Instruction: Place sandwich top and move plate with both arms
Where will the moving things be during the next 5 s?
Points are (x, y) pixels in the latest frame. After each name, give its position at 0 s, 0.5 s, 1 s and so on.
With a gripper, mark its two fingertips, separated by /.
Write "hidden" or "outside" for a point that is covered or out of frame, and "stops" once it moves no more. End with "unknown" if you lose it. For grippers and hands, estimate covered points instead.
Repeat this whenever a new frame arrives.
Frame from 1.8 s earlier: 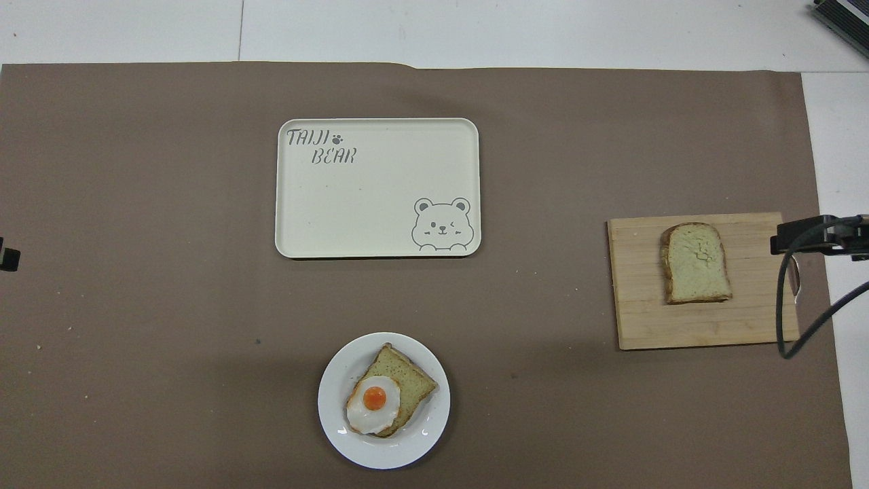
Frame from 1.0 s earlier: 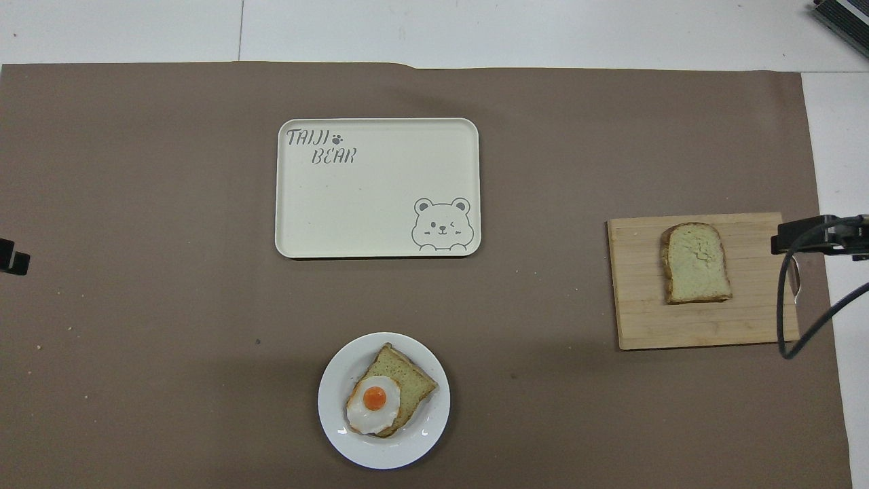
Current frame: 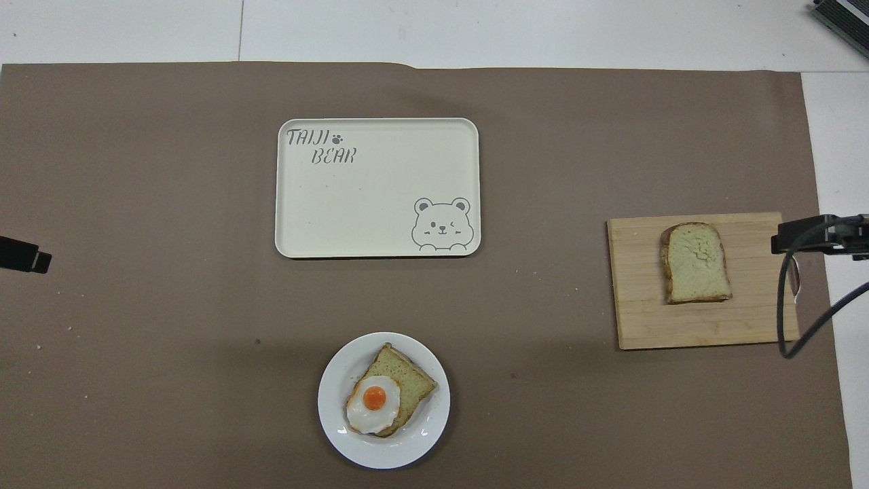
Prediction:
left gripper: (35, 258)/(49, 264) (34, 246)/(48, 254) stops
right gripper: (779, 236)/(771, 246) (781, 236)/(773, 246) (784, 235)/(776, 245) (791, 232)/(782, 243) (790, 228)/(781, 238) (787, 227)/(778, 236) (787, 227)/(778, 236) (787, 227)/(778, 236) (787, 227)/(778, 236) (787, 227)/(778, 236) (752, 230)/(747, 236)

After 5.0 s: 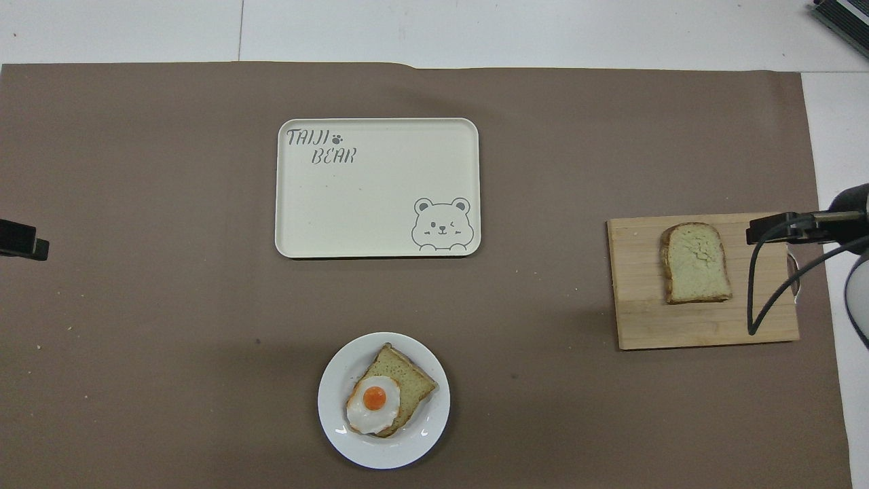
plain bread slice: (697, 264) (697, 264) (697, 264) (697, 264) (697, 264) (697, 264) (697, 262) (691, 253) (673, 260) (612, 287) (539, 320)
right gripper: (752, 230)/(747, 236) (748, 225)/(742, 233) (736, 224)/(730, 232) (699, 238)/(694, 244) (700, 245)/(694, 251) (702, 249)/(695, 254) (706, 252)/(706, 255) (705, 243)/(707, 246) (689, 247)/(691, 250) (627, 270)/(629, 273) (547, 296)/(551, 298)

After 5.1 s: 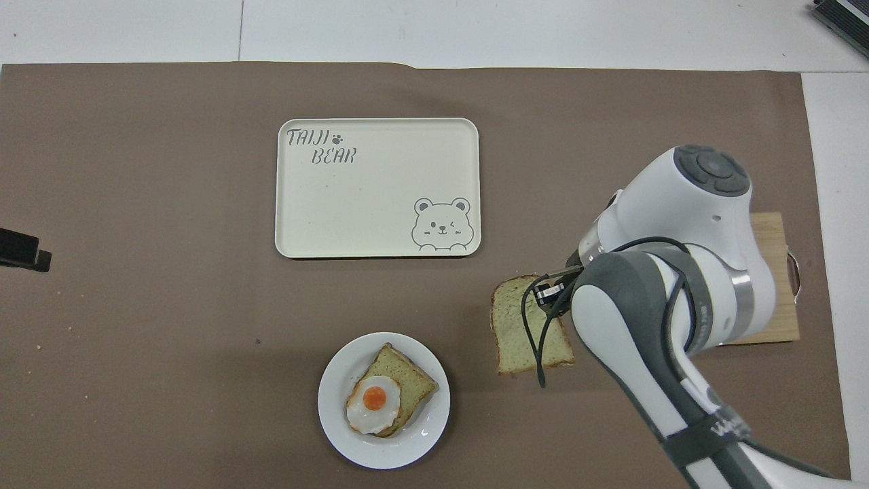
plain bread slice: (531, 325) (500, 337) (434, 358) (390, 371) stops
left gripper: (37, 250)/(50, 262) (37, 250)/(50, 262) (36, 250)/(49, 262) (35, 250)/(49, 262) (37, 251)/(51, 263) (47, 255)/(60, 266) (98, 276)/(110, 286) (200, 319)/(213, 323) (258, 353)/(274, 351) (284, 373)/(300, 371) (314, 388)/(324, 388)
right gripper: (538, 299)/(542, 302) (504, 315)/(508, 317) (431, 343)/(434, 347) (381, 361)/(384, 365) (376, 360)/(378, 364) (373, 355)/(376, 361) (400, 322)/(405, 330) (509, 250)/(514, 258) (613, 212)/(616, 220) (658, 228)/(657, 236) (736, 242)/(728, 254)

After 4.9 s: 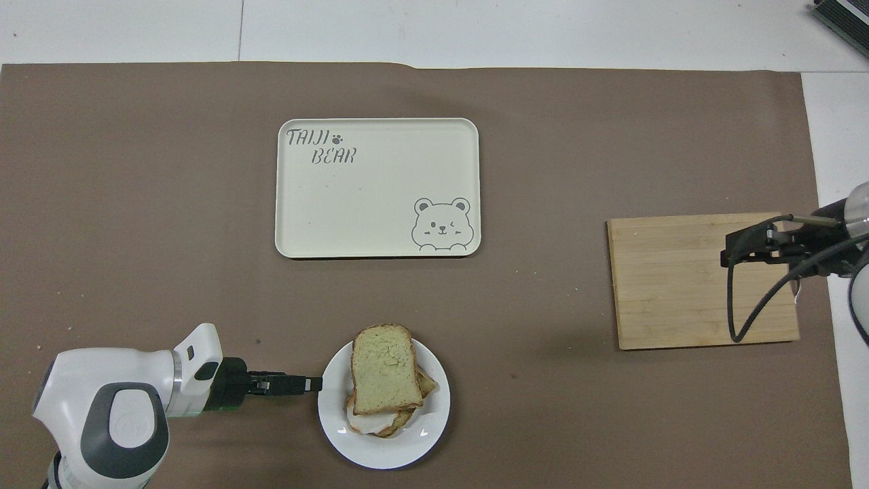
plain bread slice: (386, 369) (386, 369) (391, 368) (382, 337) (372, 295) (363, 198) (369, 162) (380, 160) stops
white plate with egg toast: (384, 401) (384, 401) (389, 401) (379, 370) (369, 328) (363, 231) (373, 194) (386, 191) stops
left gripper: (306, 384)/(322, 384) (334, 397)/(328, 397) (335, 399)/(330, 399) (324, 370)/(320, 371) (313, 331)/(309, 333) (311, 239)/(305, 242) (324, 206)/(318, 208) (338, 200)/(331, 202) (260, 179)/(263, 181) (133, 176)/(144, 180) (51, 213)/(69, 215)
right gripper: (728, 246)/(721, 258) (756, 231)/(747, 242) (781, 217)/(773, 227) (779, 219)/(770, 230) (775, 223)/(766, 234) (773, 223)/(765, 234) (773, 224)/(765, 235) (777, 224)/(768, 235) (779, 225)/(771, 236) (781, 229)/(773, 240) (784, 231)/(775, 243)

